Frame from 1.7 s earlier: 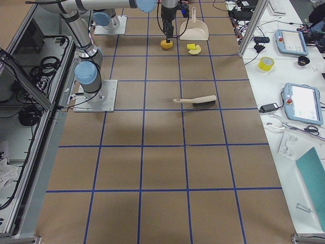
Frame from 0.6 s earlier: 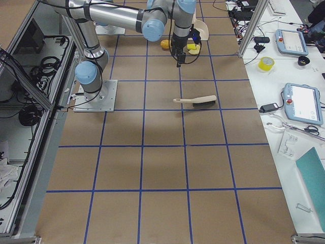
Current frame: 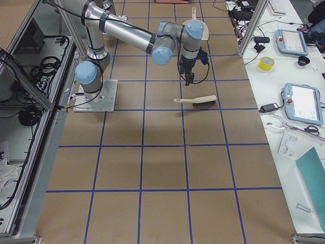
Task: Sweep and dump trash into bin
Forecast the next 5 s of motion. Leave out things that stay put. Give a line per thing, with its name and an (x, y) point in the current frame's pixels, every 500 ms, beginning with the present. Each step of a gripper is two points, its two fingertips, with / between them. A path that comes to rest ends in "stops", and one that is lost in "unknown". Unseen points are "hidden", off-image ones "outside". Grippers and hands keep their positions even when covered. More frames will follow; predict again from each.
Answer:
cream hand brush with black bristles: (199, 101) (199, 101) (199, 101) (199, 101) (198, 100) (198, 96) (197, 85) (196, 72) (195, 63) (193, 59) (191, 55)
robot's left gripper: outside outside outside/(178, 2) outside/(180, 2) (195, 1)/(184, 3) (198, 3)/(187, 4) (200, 5)/(189, 6) (198, 9)/(187, 10) (198, 11)/(188, 13) (199, 14)/(189, 15) (196, 15)/(191, 16)
robot's right gripper: (182, 74)/(186, 85) (187, 89)/(192, 100) (183, 94)/(187, 105) (181, 97)/(184, 106) (179, 100)/(181, 105) (180, 98)/(181, 101) (180, 85)/(180, 88) (178, 68)/(179, 71) (178, 57)/(178, 60) (176, 53)/(176, 56) (174, 51)/(174, 53)

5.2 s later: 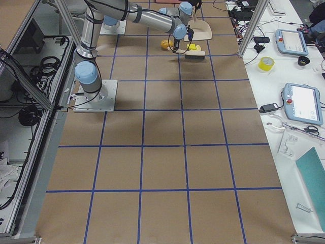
cream hand brush with black bristles: (190, 53) (191, 49) (191, 45) (192, 38) (192, 31) (192, 26) (192, 21) (192, 26) (191, 32) (191, 39) (187, 45)
yellow and green sponge: (191, 47) (192, 44) (192, 41) (192, 39) (193, 37) stops
pale yellow curved peel: (196, 50) (197, 47) (199, 44) (198, 41) (198, 39) (195, 40) (189, 41) (188, 43) (189, 45) stops
robot's right gripper: (174, 50)/(174, 53) (173, 48)/(173, 50) (175, 41)/(174, 44) (176, 34)/(175, 36) (176, 26)/(175, 29) (177, 20)/(176, 23) (177, 14)/(176, 17) (175, 16)/(174, 18) (175, 25)/(174, 27) (173, 35)/(172, 37) (169, 42)/(168, 44)

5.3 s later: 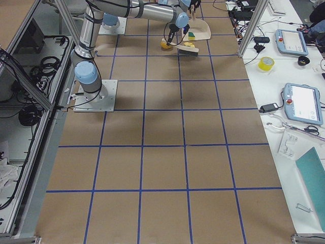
cream hand brush with black bristles: (184, 49) (186, 44) (188, 39) (190, 33) (192, 28) (191, 28) (189, 28) (181, 31) (172, 35) (168, 40) (165, 44)
beige dustpan: (196, 28) (196, 28) (196, 28) (196, 28) (195, 28) (194, 27) (192, 27) (184, 27) (176, 28) (174, 28) (172, 28)
yellow and green sponge: (191, 36) hidden hidden hidden (191, 33) hidden hidden hidden (173, 30) (171, 30) (169, 30)
pale yellow curved peel: (189, 46) (190, 43) (190, 41) (190, 38) (190, 36) (188, 35) (186, 34) (177, 35) (169, 35) (167, 35) (166, 35)
robot's left gripper: (194, 14)/(191, 15) (194, 14)/(191, 15) (194, 14)/(190, 15) (194, 14)/(190, 15) (194, 14)/(190, 15) (194, 14)/(191, 14) (194, 12)/(190, 13) (185, 12)/(181, 12) (176, 14)/(172, 14) (174, 13)/(170, 13) (172, 13)/(168, 13)
robot's right gripper: (168, 43)/(168, 45) (170, 39)/(169, 41) (173, 32)/(172, 35) (176, 25)/(175, 27) (178, 17)/(176, 20) (179, 9)/(177, 12) (176, 17)/(174, 19) (166, 23)/(165, 25) (154, 28)/(153, 30) (149, 32)/(149, 34) (148, 38)/(148, 40)

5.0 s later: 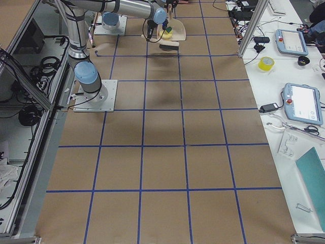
cream hand brush with black bristles: (165, 44) (168, 41) (172, 37) (172, 34) (173, 32) (176, 31) (184, 37) (192, 47) (199, 67) (203, 83) (202, 92)
beige dustpan: (172, 28) (171, 29) (171, 29) (171, 29) (171, 28) (173, 25) (176, 13) (179, 5) hidden hidden hidden
orange bread roll: hidden hidden (171, 32) (175, 31) (178, 30) (179, 27) hidden hidden hidden hidden hidden
yellow and green sponge: (169, 30) (169, 29) (169, 27) (171, 27) (172, 26) (174, 23) hidden hidden hidden hidden hidden
robot's left gripper: (172, 13)/(168, 13) (172, 13)/(168, 13) (171, 14)/(167, 14) (171, 14)/(167, 14) (172, 13)/(168, 13) (173, 9)/(169, 9) outside outside outside outside outside
robot's right gripper: (148, 38)/(148, 41) (150, 41)/(149, 44) (156, 32)/(155, 35) (159, 26)/(158, 28) (158, 27)/(157, 29) (160, 25)/(159, 27) (168, 32)/(167, 34) (174, 45)/(174, 47) (182, 69)/(183, 73) (185, 90)/(186, 93) (185, 97)/(185, 100)

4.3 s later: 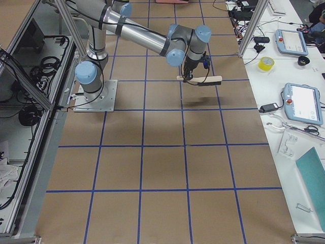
cream hand brush with black bristles: (204, 80) (203, 89) (202, 97) (201, 102) stops
robot's right gripper: (185, 84)/(185, 87) (185, 95)/(185, 98) (183, 98)/(184, 102) (181, 99)/(182, 102) (181, 98)/(182, 104) (184, 93)/(184, 102) (188, 76)/(189, 88) (190, 63)/(190, 73) (189, 59)/(189, 70) stops

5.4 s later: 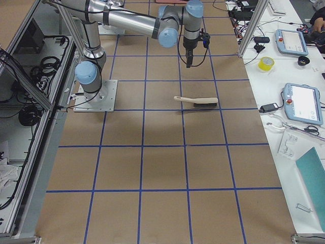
beige dustpan: hidden hidden hidden hidden hidden hidden hidden (186, 4) (188, 16) (188, 25) (188, 30)
robot's left gripper: outside outside outside outside outside outside outside outside (186, 0)/(182, 0) (188, 12)/(184, 12) (192, 14)/(188, 14)
robot's right gripper: (187, 57)/(188, 67) (187, 56)/(188, 67) (187, 53)/(187, 63) (186, 53)/(186, 63) (186, 53)/(186, 64) (186, 53)/(186, 64) (186, 53)/(187, 63) (186, 52)/(187, 62) (180, 44)/(180, 54) (170, 32)/(170, 42) (169, 31)/(169, 41)

